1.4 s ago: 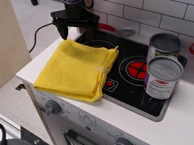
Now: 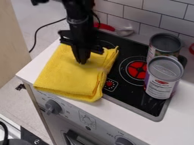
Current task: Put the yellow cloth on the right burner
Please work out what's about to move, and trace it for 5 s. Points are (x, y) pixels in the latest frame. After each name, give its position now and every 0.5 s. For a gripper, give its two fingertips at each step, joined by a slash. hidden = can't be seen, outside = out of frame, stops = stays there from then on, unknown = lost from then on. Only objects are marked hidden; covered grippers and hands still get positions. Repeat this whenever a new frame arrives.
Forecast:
yellow cloth: (77, 71) (78, 72) (85, 75) (100, 84) (108, 97) (101, 91) (97, 89) (101, 93) (104, 95) stops
black robot gripper: (79, 63)/(83, 64) (82, 70)/(85, 70) (90, 74)/(93, 74) (106, 83)/(110, 83) (115, 97)/(119, 98) (103, 79)/(106, 80) (98, 67)/(102, 67) (99, 57)/(103, 57) (91, 48)/(95, 47) (71, 43)/(78, 42) (58, 38)/(68, 37)

